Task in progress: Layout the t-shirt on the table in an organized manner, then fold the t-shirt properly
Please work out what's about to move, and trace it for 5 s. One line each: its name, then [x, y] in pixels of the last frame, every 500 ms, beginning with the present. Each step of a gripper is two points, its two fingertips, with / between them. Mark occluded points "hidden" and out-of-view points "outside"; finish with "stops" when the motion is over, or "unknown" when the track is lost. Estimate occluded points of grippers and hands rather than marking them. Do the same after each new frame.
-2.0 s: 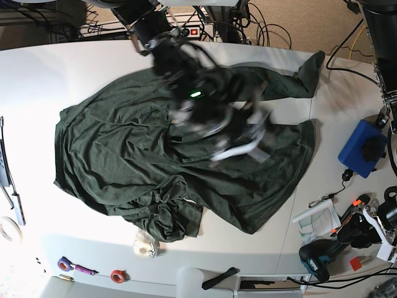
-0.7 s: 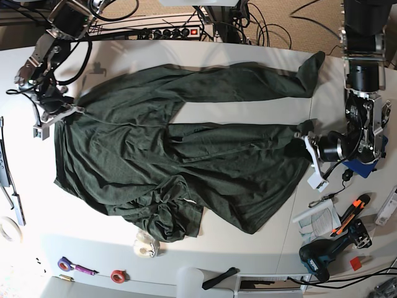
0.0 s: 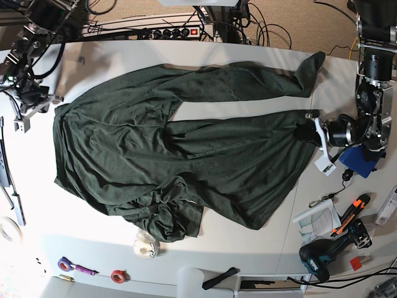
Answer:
dark green long-sleeved t-shirt: [184, 146] [185, 145] [185, 145] [183, 144] [181, 143] [177, 138] stops
robot's left gripper: [298, 137]/[297, 137] [313, 165]/[312, 165] [337, 178]/[333, 177] [323, 146]/[319, 145] [309, 136]/[307, 136] [308, 132]/[307, 132] [323, 130]/[322, 130] [321, 131]/[314, 128] [359, 173]/[351, 169] [383, 177]/[374, 173] [383, 176]/[374, 173]
robot's right gripper: [51, 105]/[50, 105] [62, 118]/[62, 118] [95, 110]/[94, 110] [83, 95]/[83, 95] [76, 86]/[75, 86] [59, 79]/[58, 79] [59, 79]/[58, 79] [66, 87]/[57, 88] [33, 108]/[25, 108] [49, 78]/[46, 74] [72, 83]/[70, 79]

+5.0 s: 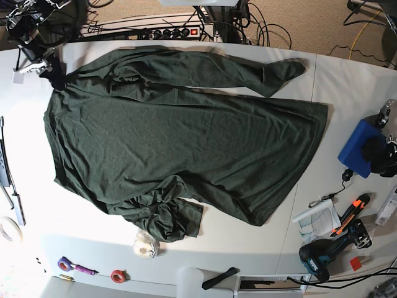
dark green long-sleeved t-shirt: [178, 136] [178, 136] [177, 135] [176, 134] [176, 134] [176, 134] [176, 134] [175, 135] [174, 142] [175, 150] [175, 149]
robot's left gripper: [383, 176]/[374, 173] [376, 153]/[366, 149] [342, 98]/[333, 95] [315, 82]/[307, 79] [298, 78]/[290, 74] [294, 76]/[286, 72] [294, 76]/[286, 70] [290, 66]/[289, 66] [306, 123]/[305, 122] [319, 161]/[318, 160] [325, 137]/[324, 137]
robot's right gripper: [72, 83]/[70, 79] [73, 80]/[73, 80] [72, 78]/[71, 78] [64, 71]/[64, 71] [64, 71]/[64, 71] [64, 71]/[64, 71] [64, 72]/[64, 71] [65, 73]/[64, 73] [54, 91]/[54, 91] [49, 113]/[48, 113] [49, 108]/[48, 108]

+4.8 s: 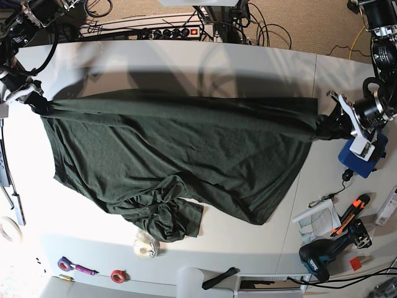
dark green long-sleeved t-shirt: [175, 150] [175, 148] [174, 147] [174, 145] [174, 145] [174, 145] [174, 145] [174, 145] [174, 145] [174, 144] [175, 139]
robot's left gripper: [321, 139]/[320, 138] [330, 140]/[329, 139] [329, 135]/[328, 134] [334, 137]/[323, 131] [340, 164]/[330, 159] [347, 165]/[337, 161] [348, 144]/[335, 140] [324, 106]/[309, 102] [303, 110]/[287, 105] [295, 113]/[293, 113] [300, 111]/[299, 110]
robot's right gripper: [49, 108]/[48, 108] [59, 98]/[58, 98] [61, 99]/[61, 99] [65, 100]/[55, 97] [47, 116]/[37, 113] [54, 100]/[48, 93] [81, 108]/[81, 108] [81, 107]/[80, 107] [77, 104]/[73, 101] [75, 100]/[74, 99] [66, 105]/[65, 105]

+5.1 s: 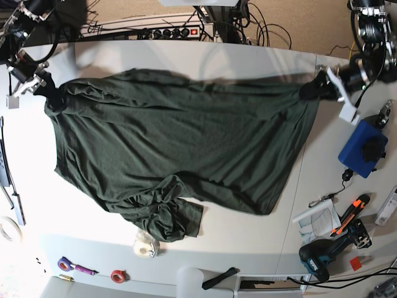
dark green long-sleeved t-shirt: [175, 138] [179, 120] [177, 122] [175, 128] [175, 134] [174, 137] [177, 137] [174, 140] [174, 137] stops
robot's left gripper: [305, 101]/[303, 100] [315, 67]/[314, 66] [304, 100]/[303, 99] [295, 118]/[294, 117] [317, 130]/[316, 130] [329, 126]/[328, 126] [338, 115]/[337, 114] [311, 127]/[310, 126] [313, 119]/[312, 118] [351, 137]/[341, 133] [320, 128]/[320, 128]
robot's right gripper: [65, 100]/[64, 99] [58, 79]/[57, 79] [52, 96]/[52, 96] [59, 90]/[58, 89] [59, 105]/[58, 105] [37, 103]/[36, 103] [38, 104]/[37, 104] [60, 108]/[59, 108] [57, 105]/[57, 105] [42, 115]/[34, 113] [63, 127]/[63, 127]

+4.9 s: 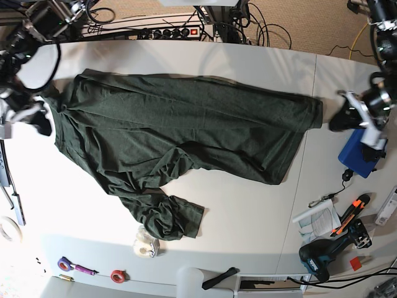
dark green long-sleeved t-shirt: [174, 134] [174, 134] [173, 129] [171, 121] [170, 115] [170, 115] [171, 115] stops
robot's left gripper: [334, 131]/[334, 131] [299, 124]/[299, 124] [297, 120]/[297, 120] [299, 101]/[299, 101] [308, 88]/[308, 88] [310, 94]/[301, 89] [314, 102]/[303, 96] [310, 120]/[298, 112] [263, 183]/[252, 175] [220, 165]/[211, 157] [218, 151]/[211, 144]
robot's right gripper: [52, 130]/[52, 130] [78, 115]/[77, 115] [77, 94]/[77, 94] [74, 82]/[74, 82] [69, 76]/[69, 76] [73, 78]/[65, 78] [61, 87]/[52, 87] [58, 112]/[50, 112] [104, 126]/[97, 126] [132, 109]/[123, 111] [131, 109]/[122, 112]

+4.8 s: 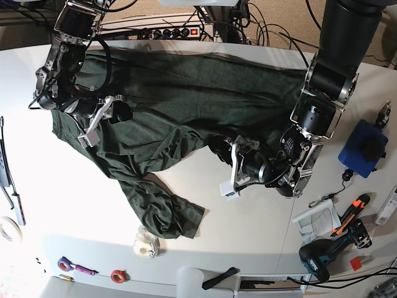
dark green long-sleeved t-shirt: [172, 115] [175, 119] [177, 122] [180, 124] [180, 125] [182, 127] [183, 128] [183, 127] [183, 127] [180, 126] [177, 126]
robot's left gripper: [219, 153]/[211, 145] [216, 143]/[211, 138] [217, 169]/[217, 168] [246, 187]/[245, 186] [249, 193]/[248, 192] [255, 203]/[254, 203] [275, 216]/[274, 216] [293, 222]/[273, 216] [276, 202]/[264, 196] [274, 198]/[262, 193] [296, 220]/[295, 220]
robot's right gripper: [131, 109]/[122, 112] [131, 110]/[122, 112] [131, 109]/[122, 112] [131, 108]/[122, 110] [127, 106]/[118, 108] [117, 106]/[117, 106] [117, 103]/[117, 103] [117, 103]/[117, 103] [119, 102]/[116, 103] [96, 134]/[88, 135] [82, 155]/[75, 155]

